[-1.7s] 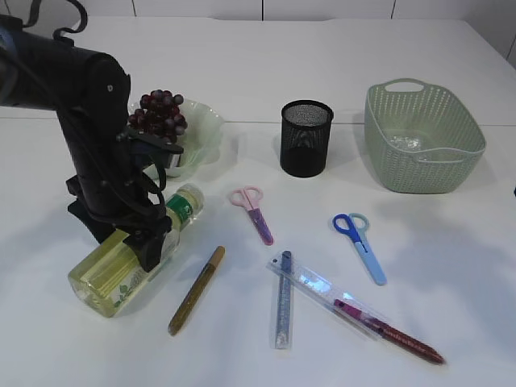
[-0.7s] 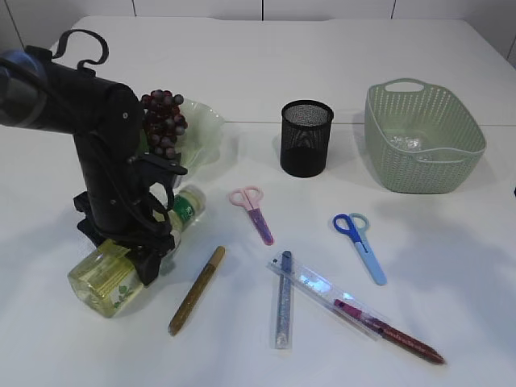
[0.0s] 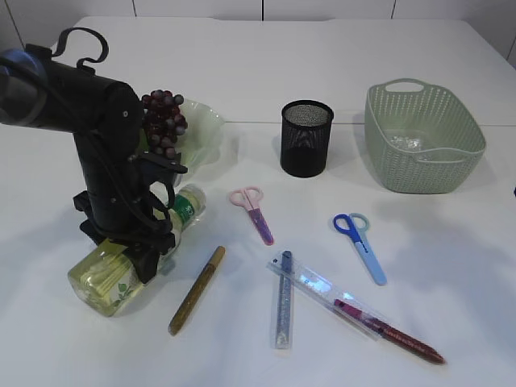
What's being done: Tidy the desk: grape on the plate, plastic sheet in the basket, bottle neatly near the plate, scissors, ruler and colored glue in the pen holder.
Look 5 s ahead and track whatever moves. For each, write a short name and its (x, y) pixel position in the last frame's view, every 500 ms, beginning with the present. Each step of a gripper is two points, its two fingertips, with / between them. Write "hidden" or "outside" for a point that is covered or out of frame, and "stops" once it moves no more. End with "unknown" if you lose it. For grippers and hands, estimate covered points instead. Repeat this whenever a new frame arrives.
bottle of yellow tea: (134, 253) (144, 241) (153, 230) (124, 203) (94, 176) (69, 149) (60, 122) (50, 100) (47, 103) (77, 134) (106, 158)
robot's left gripper: (126, 262)/(153, 277) (137, 259)/(163, 272) (147, 239)/(174, 251) (140, 200)/(168, 212) (96, 190)/(128, 204) (71, 162)/(107, 173) (79, 117)/(116, 124) (53, 111)/(91, 114) (55, 111)/(92, 116) (89, 154)/(123, 162) (111, 172)/(142, 181)
robot's right gripper: outside outside outside outside outside outside outside outside (514, 203)/outside stops

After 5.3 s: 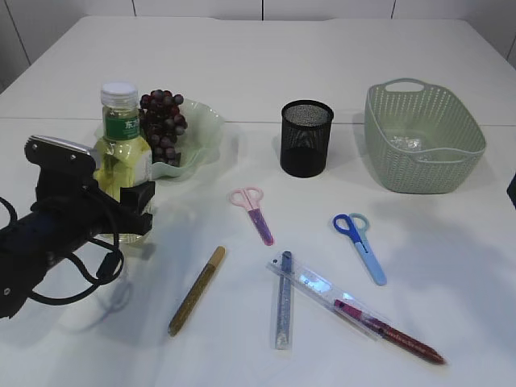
bottle of yellow tea: (124, 167) (138, 167) (142, 170) stops
robot's left gripper: (127, 178)/(156, 186) (141, 179)/(168, 187) (141, 176)/(175, 186) (142, 153)/(180, 166) (127, 93)/(169, 104) (105, 57)/(147, 67) (52, 112)/(91, 116) outside/(34, 256) outside/(14, 252) outside/(11, 277) outside/(22, 262)
robot's right gripper: outside outside outside outside outside outside outside outside outside (492, 200)/outside (390, 197)/(430, 188)

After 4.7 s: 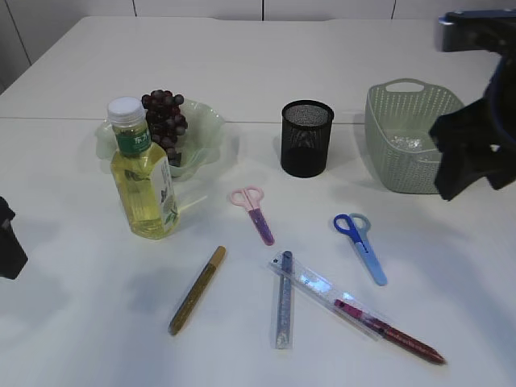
blue scissors: (360, 245) (360, 245) (360, 245) (360, 245) (360, 245) (360, 245) (360, 245) (358, 245) (359, 244) (345, 207) (322, 124)
robot's left gripper: outside/(16, 269) outside/(26, 262) outside/(29, 262) stops
robot's right gripper: (443, 193)/(487, 184) (367, 202)/(402, 194) (357, 238)/(389, 229) (346, 238)/(378, 231) (343, 236)/(374, 229) (342, 240)/(372, 233) (342, 247)/(371, 240) (350, 246)/(363, 243) (351, 245)/(363, 242) (340, 221)/(353, 219) (304, 110)/(316, 108)

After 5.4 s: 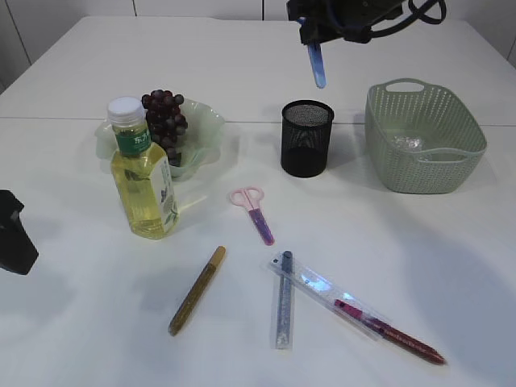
blue scissors: (314, 48) (302, 66) (301, 103) (302, 131) stops
robot's left gripper: outside/(28, 264) outside/(24, 270) outside/(22, 271) outside/(22, 271) outside/(21, 272) outside/(21, 273) outside/(21, 269) outside/(18, 269) stops
robot's right gripper: (305, 37)/(317, 36) (296, 59)/(307, 58) (294, 91)/(304, 90) (289, 95)/(309, 92) (297, 89)/(321, 88) (274, 90)/(302, 88) (238, 133)/(267, 128) (237, 171)/(263, 165) (243, 195)/(267, 188) (244, 208)/(268, 200) (246, 213)/(269, 205)

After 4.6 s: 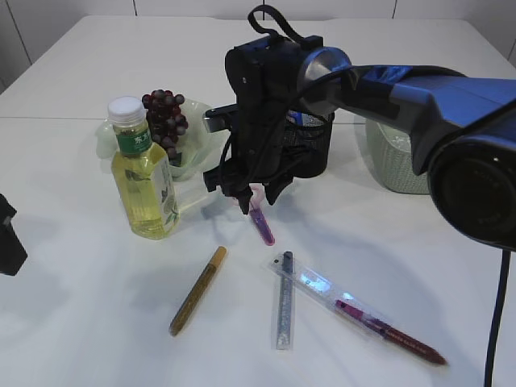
pink scissors: (253, 213) (253, 213) (253, 213) (253, 213) (252, 214) (252, 214) (250, 209) (246, 187) (267, 131) (309, 72) (330, 28)
robot's right gripper: (245, 208)/(268, 200) (246, 215)/(269, 206) (240, 216)/(263, 208) (241, 218)/(264, 209) (245, 216)/(260, 211) (247, 215)/(258, 212) (246, 214)/(257, 210) (241, 192)/(253, 189) (253, 138)/(265, 136) (331, 64)/(343, 64) (325, 23)/(336, 22)

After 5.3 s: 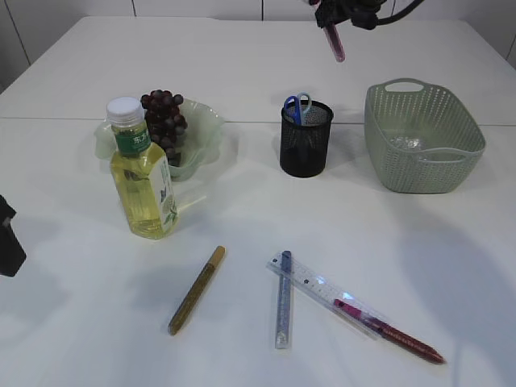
pink scissors: (329, 23) (315, 64) (309, 73) (306, 95) (302, 132) (302, 132) (302, 132) (302, 132) hidden hidden (302, 132)
robot's right gripper: (323, 19)/(333, 17) (314, 65)/(324, 64) (308, 69)/(317, 69) (305, 90)/(314, 90) (300, 93)/(317, 93) (307, 75)/(325, 75) (356, 58)/(380, 57) (318, 110)/(342, 102) (324, 235)/(348, 215) (314, 271)/(337, 245) (301, 266)/(322, 239)

